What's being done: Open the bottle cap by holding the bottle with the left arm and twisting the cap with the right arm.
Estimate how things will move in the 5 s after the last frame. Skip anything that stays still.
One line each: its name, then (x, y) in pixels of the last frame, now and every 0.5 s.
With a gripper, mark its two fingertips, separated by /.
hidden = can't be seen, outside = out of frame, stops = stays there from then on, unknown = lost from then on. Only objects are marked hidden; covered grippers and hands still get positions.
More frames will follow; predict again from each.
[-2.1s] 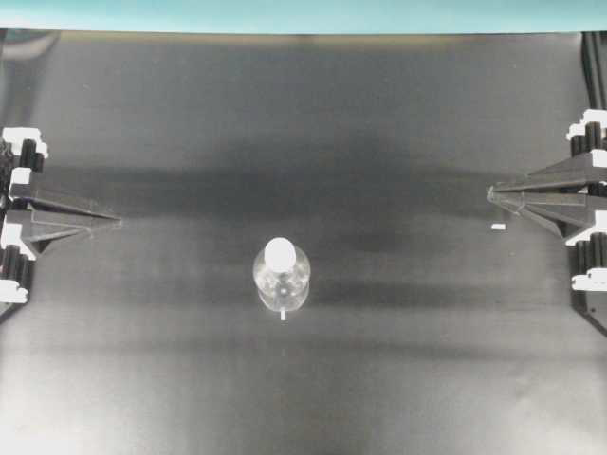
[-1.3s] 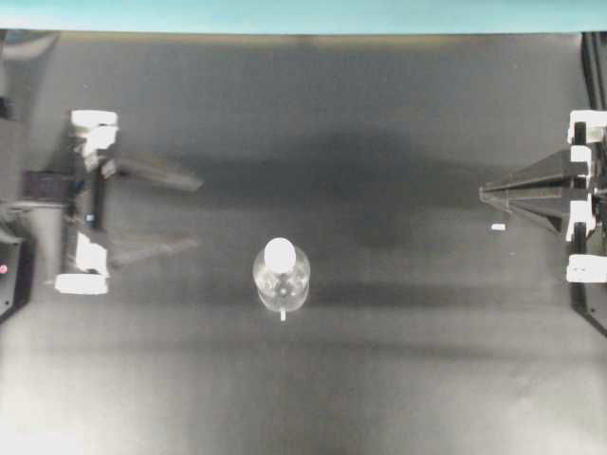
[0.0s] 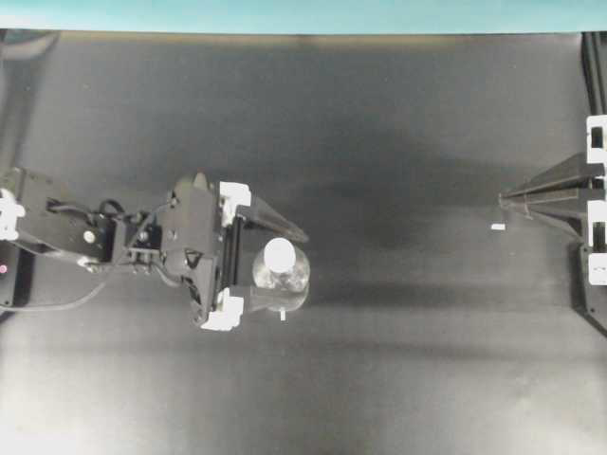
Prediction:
robot's left gripper: (319, 222)/(315, 291) (308, 248)/(304, 309) (306, 254)/(303, 309) (304, 257)/(302, 306) stops
robot's right gripper: (509, 206)/(509, 196) (511, 212)/(511, 202) (516, 223)/(517, 214) (492, 248)/(509, 199) (381, 240)/(409, 186) (292, 230)/(328, 180) (274, 218)/(312, 170) (297, 340)/(304, 269) (297, 262)/(296, 196) (330, 307)/(315, 241) (347, 275)/(337, 211)

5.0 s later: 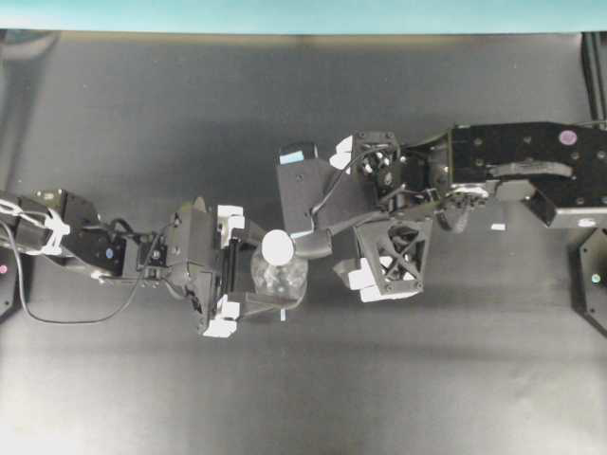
robot's right gripper: (347, 275)/(337, 211) (306, 264)/(300, 197) (289, 264)/(284, 199) (287, 290)/(279, 233) (287, 271)/(281, 235) (291, 274)/(265, 245) (292, 274)/(267, 244) (302, 284)/(269, 219) (273, 267)/(303, 200) (256, 274)/(304, 221) (260, 279)/(303, 233)

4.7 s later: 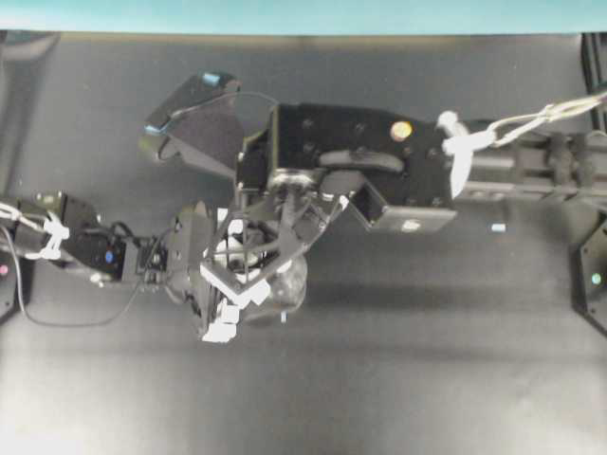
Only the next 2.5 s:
robot's right gripper: (256, 279)/(304, 227) (261, 279)/(299, 237) (271, 271)/(294, 244) (276, 274)/(279, 239) (290, 273)/(274, 241) (303, 270)/(277, 244)

